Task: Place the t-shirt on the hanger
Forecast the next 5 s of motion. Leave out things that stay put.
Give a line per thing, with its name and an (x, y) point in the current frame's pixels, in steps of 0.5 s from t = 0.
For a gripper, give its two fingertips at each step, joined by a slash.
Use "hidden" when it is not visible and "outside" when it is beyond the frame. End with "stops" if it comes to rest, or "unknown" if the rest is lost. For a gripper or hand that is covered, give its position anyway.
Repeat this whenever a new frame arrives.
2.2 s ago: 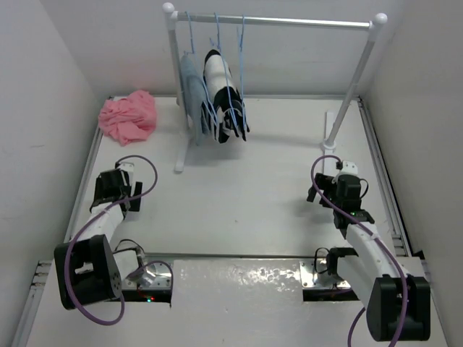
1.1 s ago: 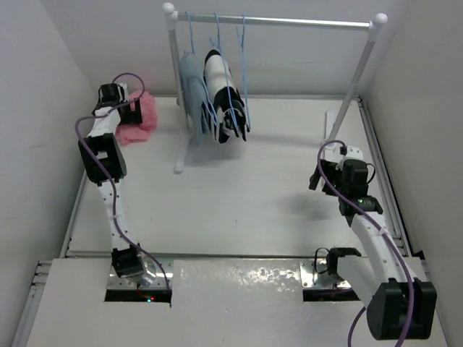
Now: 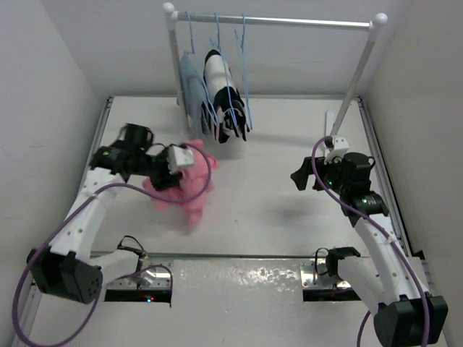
pink t-shirt: (182, 181) (190, 196) (198, 209) (198, 211) (216, 208) (248, 202) (251, 203) (254, 200) (253, 200) (250, 201) (237, 209)
robot's left gripper: (178, 170)/(181, 186) (168, 190)/(172, 209) (172, 197)/(180, 217) (177, 204)/(178, 206) (178, 187)/(179, 189) (178, 152)/(179, 154) (196, 178)/(200, 198) (206, 179)/(210, 204) (241, 181)/(242, 203) (220, 189)/(224, 212) (198, 173)/(209, 194)
robot's right gripper: (292, 175)/(315, 171) (272, 192)/(275, 191) (213, 207)/(227, 194) (212, 204)/(213, 203) (241, 183)/(241, 183) (297, 169)/(298, 169) (250, 173)/(250, 172) (308, 199)/(329, 201) (295, 197)/(304, 196) (273, 206)/(285, 200) (265, 197)/(266, 196)

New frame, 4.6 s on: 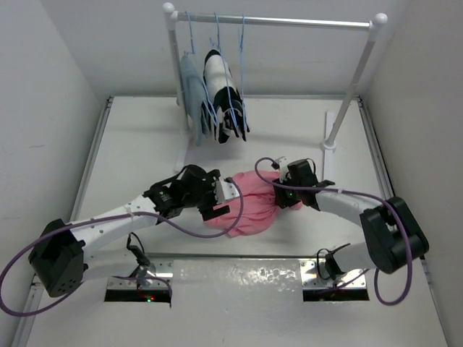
pink t-shirt: (250, 201) (235, 211) (225, 218) (230, 218) (232, 219) (228, 220) (224, 221) stops
blue wire hanger: (243, 72) (243, 72) (243, 72) (243, 72) (243, 72) (243, 72) (243, 72) (243, 72) (243, 72) (245, 71) (244, 60)
robot's left gripper: (216, 186)/(222, 209) (196, 172)/(208, 193) (190, 159)/(205, 179) (216, 170)/(222, 191) (220, 191)/(223, 216) (211, 224)/(209, 238) (210, 184)/(217, 212) (207, 161)/(223, 176) (196, 171)/(214, 184) (190, 177)/(209, 189) (189, 177)/(207, 189)
robot's right gripper: (276, 202)/(282, 199) (258, 196)/(258, 196) (243, 190)/(250, 183) (280, 181)/(284, 180) (269, 216)/(282, 218) (261, 199)/(261, 199) (257, 192)/(271, 188) (277, 140)/(297, 130) (234, 63)/(259, 56) (241, 59)/(258, 56) (245, 68)/(251, 67)

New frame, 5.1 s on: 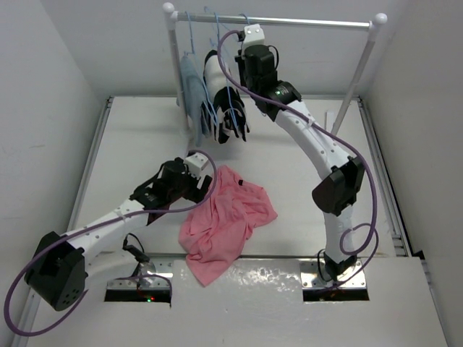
pink t-shirt: (224, 221) (224, 221) (224, 221) (223, 221) (220, 222) (207, 226) (192, 231) (191, 232) (191, 232) (192, 230) (192, 228)
blue wire hanger: (242, 56) (250, 56) (260, 73) (273, 104) (293, 144) (299, 168) (291, 179) (287, 192) (287, 193) (270, 196) (251, 193)
robot's left gripper: (188, 177)/(207, 189) (187, 180)/(206, 191) (188, 179)/(206, 192) (201, 187)/(212, 201) (227, 200)/(226, 225) (189, 223)/(169, 242) (211, 178)/(212, 208) (194, 174)/(206, 181) (191, 183)/(197, 185) (194, 176)/(196, 177) (199, 177)/(200, 177)
robot's right gripper: (246, 68)/(250, 67) (255, 60)/(255, 60) (265, 61)/(266, 61) (277, 107)/(277, 107) (302, 142)/(303, 142) (302, 163)/(302, 163) (289, 174)/(290, 174) (286, 188)/(286, 188) (287, 189)/(288, 189) (264, 197)/(264, 197) (249, 190)/(250, 189)

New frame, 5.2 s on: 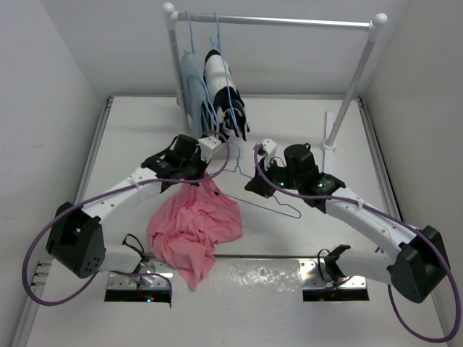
pink t-shirt: (192, 227) (201, 223) (201, 226) (201, 229) (202, 228) (202, 226) (201, 228) (200, 230) (200, 230) (203, 228) (207, 225)
blue wire hanger: (247, 189) (242, 195) (240, 205) (239, 206) (236, 204) (232, 202) (225, 207) (223, 212) (224, 207) (225, 202) (225, 195)
robot's left gripper: (202, 176)/(204, 177) (217, 172)/(218, 173) (208, 179)/(216, 195) (198, 166)/(198, 190) (213, 181)/(212, 185) (222, 188)/(221, 189) (216, 190)/(215, 192) (214, 195)/(213, 196) (213, 192)/(213, 193) (214, 189)/(213, 191) (211, 180)/(211, 182)
robot's right gripper: (245, 187)/(245, 187) (240, 192)/(240, 192) (240, 199)/(240, 199) (238, 202)/(238, 202) (236, 201)/(236, 201) (234, 199)/(234, 198) (237, 203)/(250, 183) (244, 192)/(254, 189) (230, 206)/(240, 204) (234, 208)/(236, 208) (263, 203)/(263, 203)

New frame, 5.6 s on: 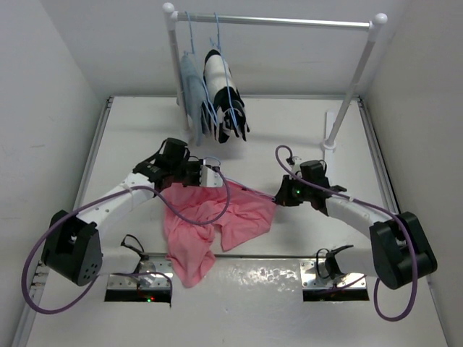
pink t-shirt: (211, 220) (215, 219) (218, 219) (219, 220) (220, 220) (220, 219) (228, 217) (248, 217) (298, 198) (305, 137) (305, 116)
blue wire hanger: (224, 187) (223, 191) (232, 192) (238, 192) (239, 192) (244, 188) (256, 187) (272, 184) (316, 149) (316, 82) (325, 60)
robot's left gripper: (206, 172)/(206, 174) (202, 177)/(201, 179) (222, 171)/(222, 172) (230, 178)/(229, 179) (230, 177)/(230, 179) (228, 171)/(228, 173) (208, 160)/(208, 174) (207, 159)/(207, 180) (205, 152)/(208, 173) (193, 150)/(203, 168) (186, 157)/(198, 173)
robot's right gripper: (274, 201)/(275, 201) (278, 191)/(278, 191) (251, 180)/(258, 176) (253, 183)/(261, 173) (248, 186)/(255, 177) (248, 183)/(248, 183) (267, 185)/(267, 184) (279, 181)/(279, 180) (323, 147)/(323, 147) (314, 72)/(315, 72) (332, 52)/(332, 51)

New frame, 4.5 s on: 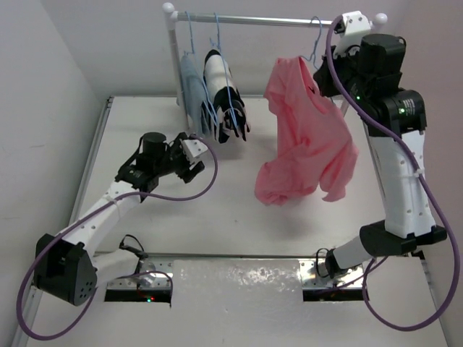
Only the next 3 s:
pink t-shirt: (305, 139) (305, 117) (324, 127) (319, 112) (321, 110) (325, 108) (325, 108)
blue wire hanger: (315, 83) (324, 61) (350, 65) (344, 65) stops
robot's left gripper: (194, 150)/(204, 167) (186, 156)/(198, 173) (185, 161)/(197, 177) (180, 168)/(192, 183) (183, 167)/(195, 182) (182, 163)/(196, 176) (178, 165)/(192, 177)
robot's right gripper: (316, 75)/(317, 74) (330, 51)/(330, 51) (357, 57)/(357, 56) (344, 68)/(345, 68) (344, 91)/(379, 89) (369, 194)/(399, 211) (361, 207)/(385, 229)

